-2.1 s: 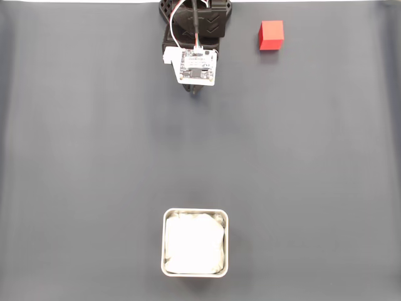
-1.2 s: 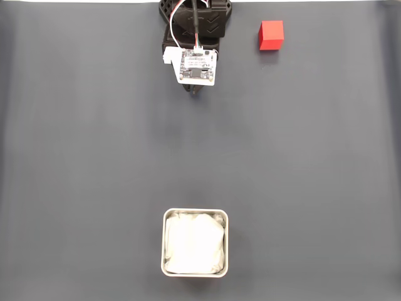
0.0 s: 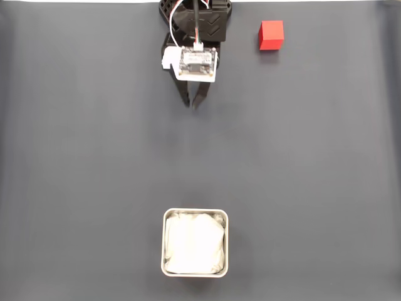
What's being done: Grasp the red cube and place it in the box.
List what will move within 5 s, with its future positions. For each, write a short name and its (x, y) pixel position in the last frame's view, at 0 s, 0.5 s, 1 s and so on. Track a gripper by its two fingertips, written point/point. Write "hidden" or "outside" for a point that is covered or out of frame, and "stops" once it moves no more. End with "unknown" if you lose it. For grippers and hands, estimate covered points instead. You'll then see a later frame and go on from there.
black robot gripper: (188, 106)/(194, 108) (188, 107)/(195, 109) (187, 111)/(195, 113) (187, 118)/(195, 120) (208, 118)/(217, 118) (247, 109)/(256, 107) (278, 85)/(285, 82) (305, 61)/(311, 56) (314, 38)/(320, 32) (316, 14)/(321, 7) outside

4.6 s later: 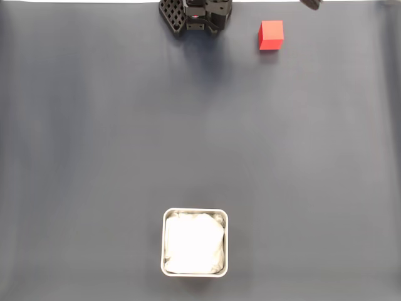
black robot gripper: (316, 9)/(321, 2) outside outside outside outside (284, 15)/(288, 0) (284, 24)/(288, 0) (281, 31)/(284, 1) (279, 37)/(282, 3) (279, 42)/(282, 7) (278, 44)/(280, 10)

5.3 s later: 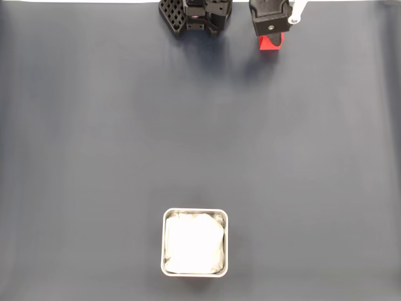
red cube: (271, 35) (271, 35) (271, 35) (276, 38) (285, 45) (301, 59) (308, 78) (303, 106) (294, 137) (277, 167) (254, 190)
black robot gripper: (277, 45)/(279, 11) (276, 46)/(278, 16) (276, 46)/(278, 26) (279, 48)/(282, 30) (287, 54)/(293, 36) (301, 68)/(312, 50) (305, 88)/(322, 71) (297, 116)/(319, 101) (284, 146)/(312, 133) (262, 174)/(295, 166) (238, 194)/(274, 192)

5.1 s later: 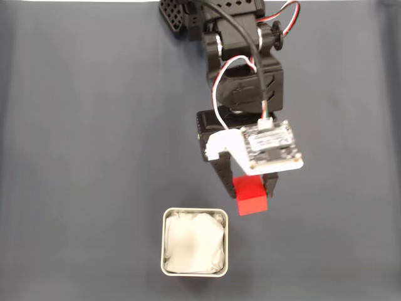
red cube: (250, 195) (225, 216) (205, 230) (194, 232) (192, 234) (193, 236) (195, 235) (198, 236) stops
black robot gripper: (234, 198)/(269, 197) (207, 219)/(244, 222) (187, 231)/(222, 237) (176, 233)/(212, 241) (174, 235)/(210, 242) (175, 237)/(214, 242) (176, 238)/(237, 237) (172, 238)/(254, 232) (173, 237)/(253, 231) (169, 234)/(224, 232) (176, 194)/(188, 196)

